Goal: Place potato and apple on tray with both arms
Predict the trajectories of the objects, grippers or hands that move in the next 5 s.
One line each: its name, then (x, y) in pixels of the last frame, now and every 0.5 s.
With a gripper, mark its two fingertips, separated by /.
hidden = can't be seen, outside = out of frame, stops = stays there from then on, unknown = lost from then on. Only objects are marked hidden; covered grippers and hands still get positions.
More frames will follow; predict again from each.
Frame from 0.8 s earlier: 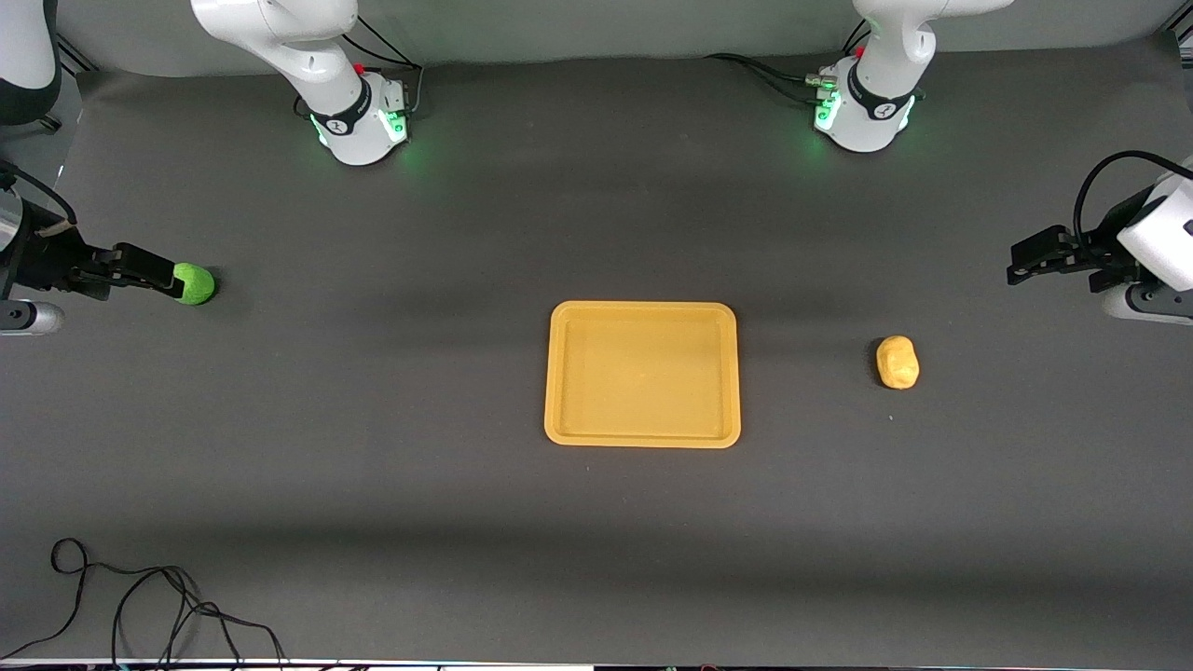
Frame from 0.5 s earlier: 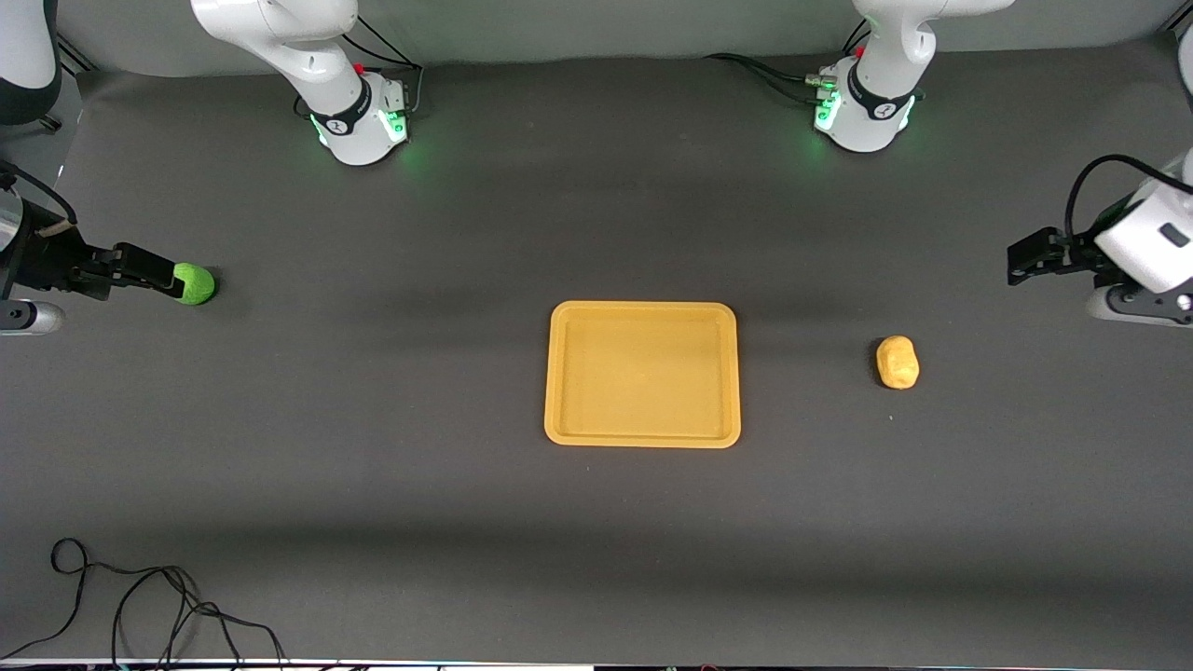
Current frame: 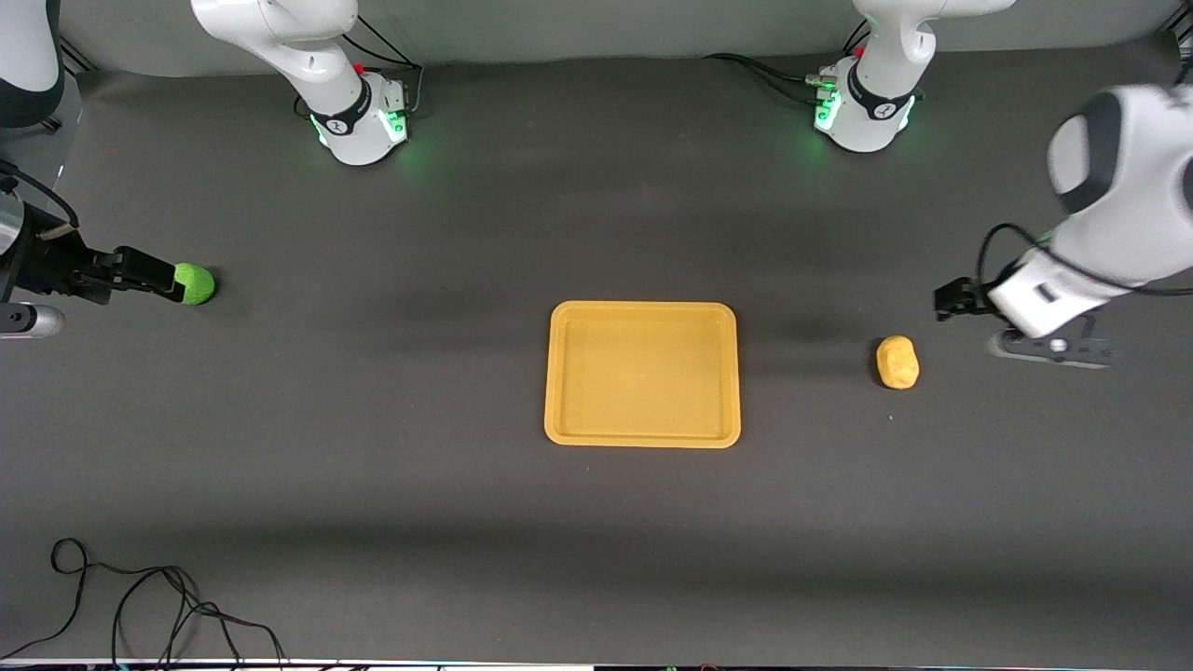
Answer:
yellow potato: (897, 362) (897, 362) (893, 363) (825, 357) (768, 350) hidden hidden (710, 367) stops
green apple: (188, 283) (188, 283) (188, 283) (188, 283) (188, 283) (188, 283) (188, 283) (188, 283) (169, 291) (136, 305) (102, 319)
robot's left gripper: (942, 314)/(1006, 322) (883, 336)/(935, 342) (869, 360)/(910, 366) (847, 361)/(881, 362) (716, 353)/(749, 352) (697, 361)/(727, 360) (691, 366)/(729, 364) (721, 366)/(771, 360) (855, 328)/(923, 328) (981, 290)/(1058, 298) (999, 310)/(1076, 318)
robot's right gripper: (111, 297)/(179, 295) (112, 304)/(180, 302) (36, 297)/(103, 296) outside/(31, 235) (24, 200)/(77, 198) (90, 252)/(139, 252) (139, 275)/(184, 277) (163, 280)/(205, 281) (171, 298)/(201, 296) (91, 299)/(126, 295) (54, 315)/(103, 309)

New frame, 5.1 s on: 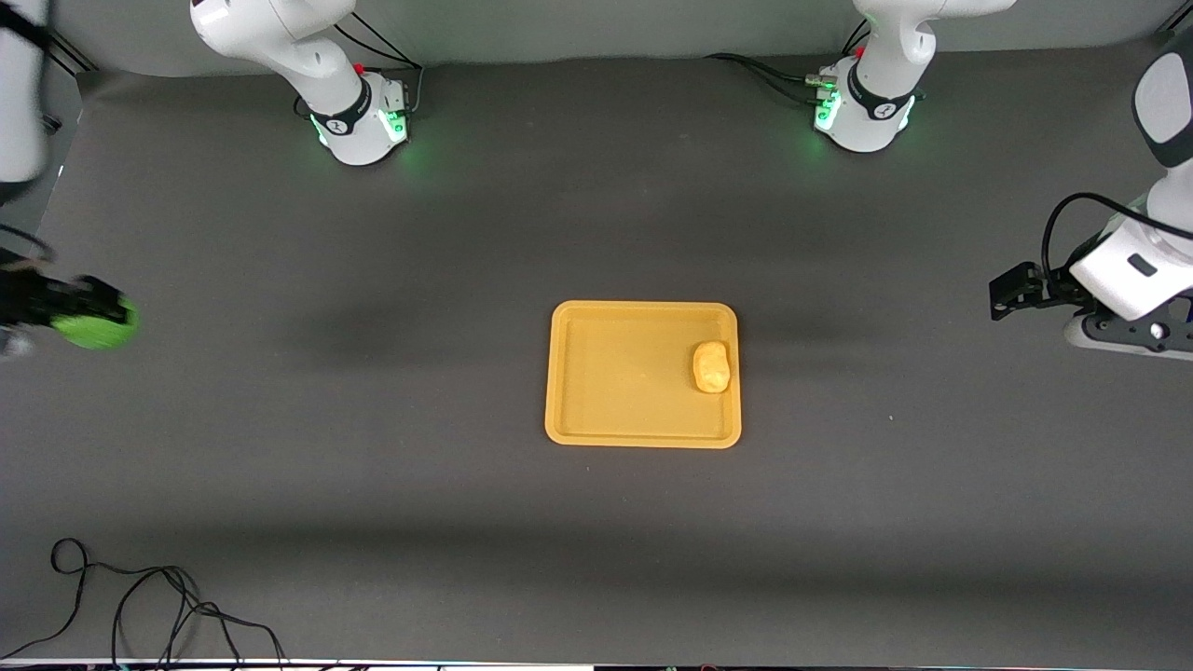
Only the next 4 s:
green apple: (97, 321) (358, 340) (569, 338) (629, 365) (635, 377) stops
robot's right gripper: (77, 325)/(126, 318) (318, 345)/(367, 345) (575, 323)/(617, 332) (608, 365)/(645, 374) (618, 373)/(653, 381) (613, 365)/(664, 376) (547, 292)/(612, 306) (289, 310)/(359, 318) (147, 305)/(212, 310)

